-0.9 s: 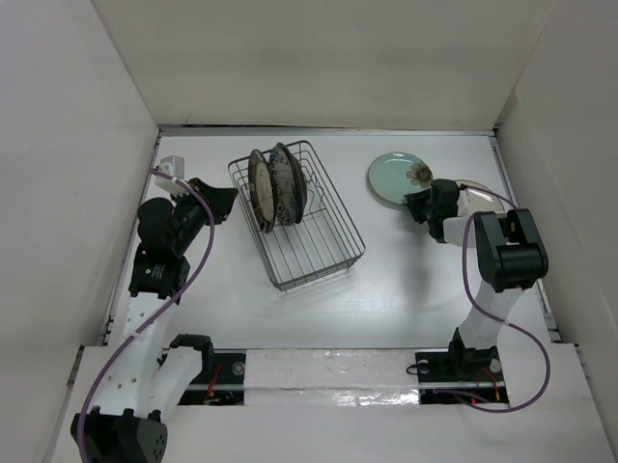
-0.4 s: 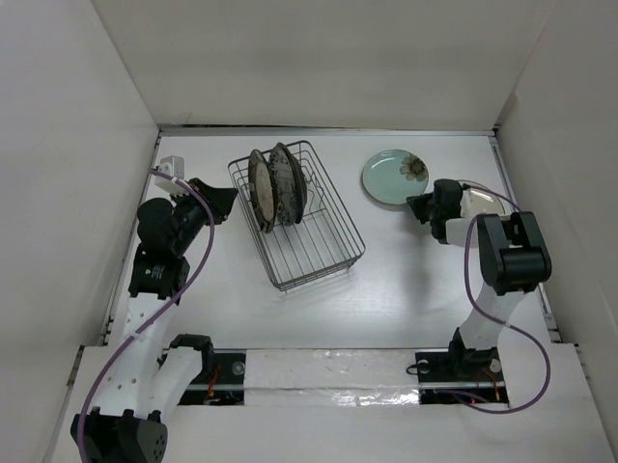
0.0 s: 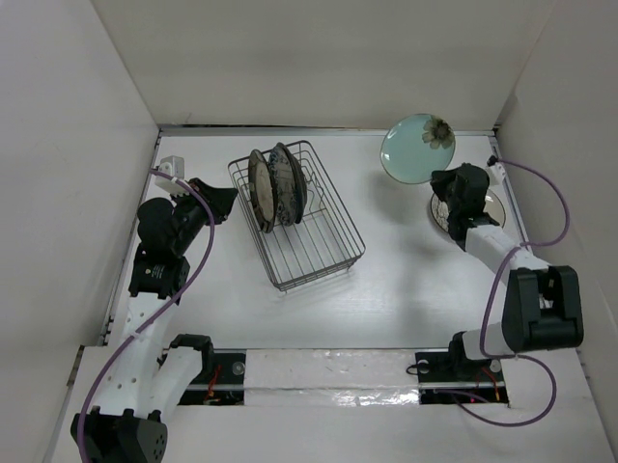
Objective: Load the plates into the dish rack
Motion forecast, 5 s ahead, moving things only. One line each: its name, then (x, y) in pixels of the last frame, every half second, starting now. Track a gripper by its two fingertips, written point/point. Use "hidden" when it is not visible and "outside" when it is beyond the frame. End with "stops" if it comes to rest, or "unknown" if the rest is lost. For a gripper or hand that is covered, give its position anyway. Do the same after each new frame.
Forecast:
green plate with flower: (417, 149) (355, 132) hidden hidden hidden hidden hidden (305, 180) stops
robot's right gripper: (435, 171)/(435, 171) (387, 134)/(387, 134) (356, 155)/(356, 155) (338, 157)/(338, 157) (323, 156)/(323, 156) (325, 153)/(325, 153) (318, 162)/(318, 162) (309, 177)/(315, 175) (357, 158)/(360, 158) (491, 210)/(499, 224) (477, 223)/(480, 239)

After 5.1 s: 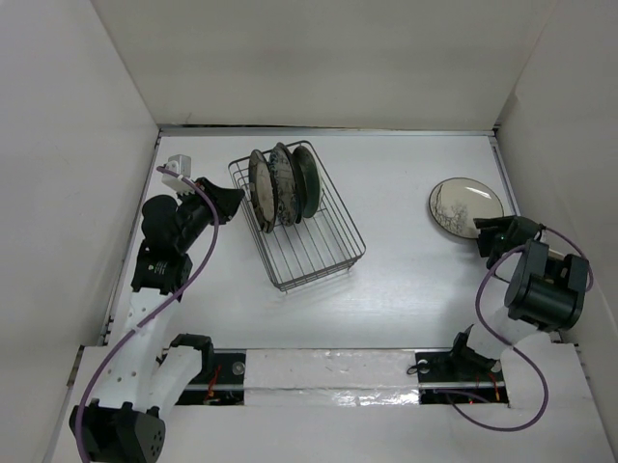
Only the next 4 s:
cream plate with branch pattern: (466, 207) (457, 195) (444, 162) (362, 123) (328, 154) (316, 160) (310, 176) stops
robot's right gripper: (475, 219)/(477, 234) (465, 218)/(465, 218) (456, 185)/(456, 185) (388, 138)/(388, 138) (354, 158)/(354, 158) (338, 162)/(338, 162) (326, 176)/(330, 175) (335, 160)/(354, 159) (422, 196)/(426, 197)

